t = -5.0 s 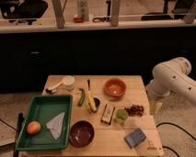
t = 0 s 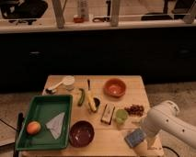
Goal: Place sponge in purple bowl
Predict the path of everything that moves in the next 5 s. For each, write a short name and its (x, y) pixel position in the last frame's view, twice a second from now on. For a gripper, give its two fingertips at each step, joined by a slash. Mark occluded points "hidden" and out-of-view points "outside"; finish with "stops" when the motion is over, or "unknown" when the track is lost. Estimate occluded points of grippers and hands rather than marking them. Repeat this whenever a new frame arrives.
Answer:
blue sponge: (135, 138) (135, 137) (135, 136) (135, 136) (135, 135) (134, 134) (134, 133) (134, 133) (134, 132) stops
robot's right gripper: (150, 147)/(134, 125) (150, 148)/(135, 127) (150, 150)/(135, 128) (150, 150)/(135, 129) (146, 146)/(138, 135) (143, 140)/(142, 139) (145, 139)/(144, 137) (147, 137)/(146, 135) (147, 135)/(146, 133) (146, 131)/(144, 129) (141, 128)/(140, 127)

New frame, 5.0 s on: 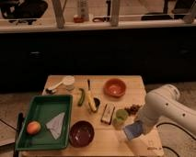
blue sponge: (134, 130) (129, 131) (124, 131) (119, 132) (114, 132) (109, 132) (104, 133) (98, 133) (93, 134) (88, 134) (83, 134)
robot's right gripper: (141, 128)/(140, 127) (136, 129)/(135, 127) (132, 128)/(130, 127) (128, 127)/(126, 126) (123, 127)/(122, 125) (118, 127)/(116, 126) (111, 128)/(110, 126) (105, 128)/(103, 126) (98, 128)/(97, 127) (92, 128)/(91, 127) (89, 129)/(88, 128)

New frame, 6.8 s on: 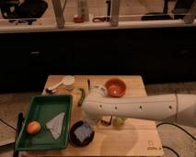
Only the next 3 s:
blue sponge: (83, 132) (80, 134) (80, 134) (80, 134) (80, 134) (81, 133) (82, 133)
robot's right gripper: (89, 127)/(88, 126) (86, 129)/(84, 128) (87, 131)/(81, 127) (93, 134)/(76, 124) (95, 134)/(75, 122) stops

